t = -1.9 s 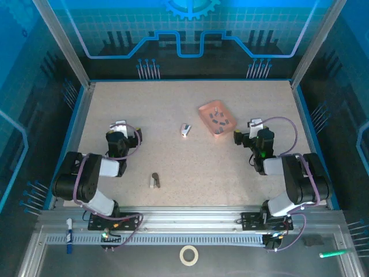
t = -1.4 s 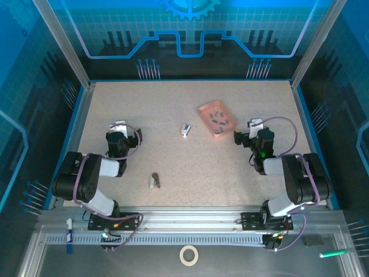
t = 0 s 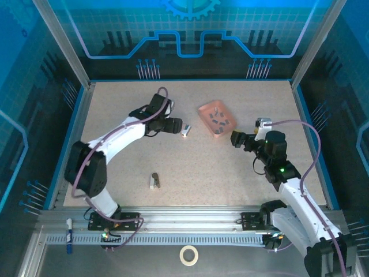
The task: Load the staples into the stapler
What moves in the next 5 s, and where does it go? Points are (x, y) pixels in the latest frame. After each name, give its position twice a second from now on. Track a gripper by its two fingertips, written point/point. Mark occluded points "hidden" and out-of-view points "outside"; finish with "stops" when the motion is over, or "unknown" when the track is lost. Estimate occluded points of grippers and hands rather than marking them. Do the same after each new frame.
pink and white mini stapler: (186, 130) (186, 130) (185, 130) (183, 126) (183, 134) (185, 139) (187, 139) (187, 139) (190, 141) (196, 146) (192, 151)
robot's left gripper: (162, 123)/(177, 126) (176, 128)/(189, 132) (181, 132)/(189, 135) (179, 133)/(185, 135) (181, 135)/(185, 141) (183, 138)/(186, 145) (184, 137)/(187, 144) (184, 137)/(188, 144) (182, 132)/(190, 151) (184, 137)/(188, 156) (185, 145)/(186, 162)
robot's right gripper: (235, 130)/(254, 130) (233, 134)/(252, 134) (233, 135)/(251, 135) (226, 136)/(243, 135) (207, 133)/(221, 129) (191, 140)/(200, 137) (190, 142)/(197, 139) (188, 140)/(194, 138) (195, 140)/(198, 138) (201, 147)/(203, 144) (195, 153)/(195, 149)

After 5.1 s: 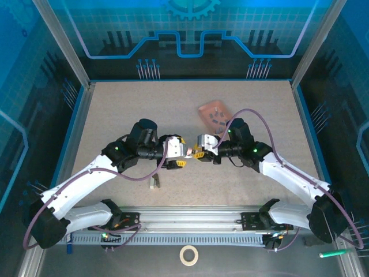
robot's left gripper: (185, 145)/(186, 162) (186, 147)/(187, 159) (188, 149)/(188, 160) (188, 151)/(188, 157) (189, 150)/(189, 154) (189, 149)/(190, 154) (189, 149)/(189, 154) (191, 148)/(191, 153) (191, 148)/(191, 152) stops
robot's right gripper: (194, 154)/(194, 150) (192, 154)/(192, 150) (191, 155)/(191, 150) (191, 156)/(191, 151) (198, 158)/(203, 145) (196, 155)/(201, 151) (195, 152)/(199, 149) (199, 155)/(204, 154) (203, 155)/(209, 146) (193, 160)/(196, 147) (186, 156)/(188, 148)

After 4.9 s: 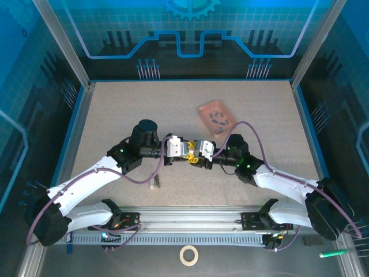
robot's left gripper: (193, 149)/(193, 154) (192, 138)/(195, 154) (157, 125)/(175, 132) (142, 134)/(161, 133) (143, 139)/(161, 137) (143, 140)/(161, 138) (142, 154)/(159, 150) (147, 175)/(164, 171) (148, 183)/(163, 180) (150, 186)/(161, 184) (151, 186)/(159, 185)
robot's right gripper: (187, 157)/(189, 147) (187, 156)/(189, 150) (190, 153)/(194, 151) (191, 150)/(195, 151) (194, 154)/(199, 155) (193, 154)/(199, 155) (189, 149)/(200, 149) (191, 151)/(202, 151) (197, 154)/(207, 154) stops

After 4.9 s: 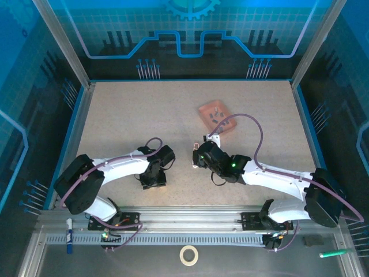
brown and white mini stapler: (155, 181) (163, 169) (172, 157) (178, 152) (180, 153) (186, 154) (190, 157) (190, 163) (190, 159) (193, 155) (193, 150)
robot's left gripper: (150, 187)/(159, 186) (157, 177)/(165, 176) (168, 155)/(174, 159) (174, 151)/(179, 157) (176, 152)/(180, 158) (175, 147)/(183, 163) (182, 157)/(184, 171) (186, 160)/(186, 170) (186, 162)/(187, 166) (191, 159)/(192, 162) (191, 153)/(192, 157)
robot's right gripper: (197, 153)/(207, 152) (198, 151)/(208, 149) (197, 148)/(206, 145) (185, 149)/(192, 148) (179, 150)/(183, 149) (192, 148)/(194, 146) (193, 164)/(193, 159) (192, 166)/(192, 161) (191, 166)/(190, 157) (196, 165)/(198, 153) (196, 156)/(199, 146)

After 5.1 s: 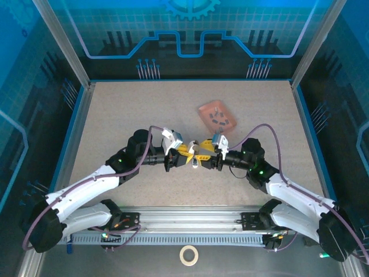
brown and white mini stapler: (193, 149) (191, 144) (189, 138) (190, 139) (192, 140) (193, 141) (193, 142) (192, 141) (193, 140) (193, 145) (192, 152)
robot's left gripper: (190, 152)/(192, 156) (187, 149)/(189, 152) (186, 144)/(188, 145) (188, 145)/(190, 146) (188, 145)/(191, 145) (189, 149)/(192, 149) (190, 149)/(192, 150) (190, 148)/(192, 148) (191, 146)/(193, 147) (189, 149)/(191, 150) (188, 157)/(189, 160)
robot's right gripper: (197, 155)/(201, 145) (206, 147)/(213, 136) (198, 155)/(205, 142) (193, 149)/(201, 137) (202, 135)/(209, 128) (207, 128)/(216, 120) (200, 150)/(206, 137) (194, 149)/(200, 139) (196, 148)/(201, 139) (201, 151)/(208, 138) (196, 159)/(197, 148)

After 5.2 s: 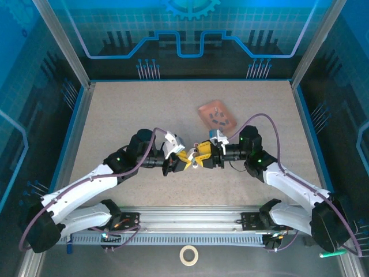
robot's left gripper: (189, 158)/(190, 162) (185, 148)/(190, 163) (184, 144)/(188, 161) (182, 140)/(187, 155) (183, 138)/(185, 147) (188, 141)/(188, 154) (187, 150)/(186, 155) (179, 154)/(179, 158) (178, 156)/(180, 159) (181, 159)/(184, 161) (184, 161)/(187, 162)
robot's right gripper: (196, 159)/(196, 151) (196, 155)/(196, 150) (197, 153)/(197, 149) (197, 153)/(198, 150) (198, 157)/(198, 154) (197, 160)/(197, 157) (197, 161)/(197, 158) (199, 157)/(203, 148) (194, 162)/(199, 151) (199, 168)/(204, 154) (191, 168)/(195, 154)

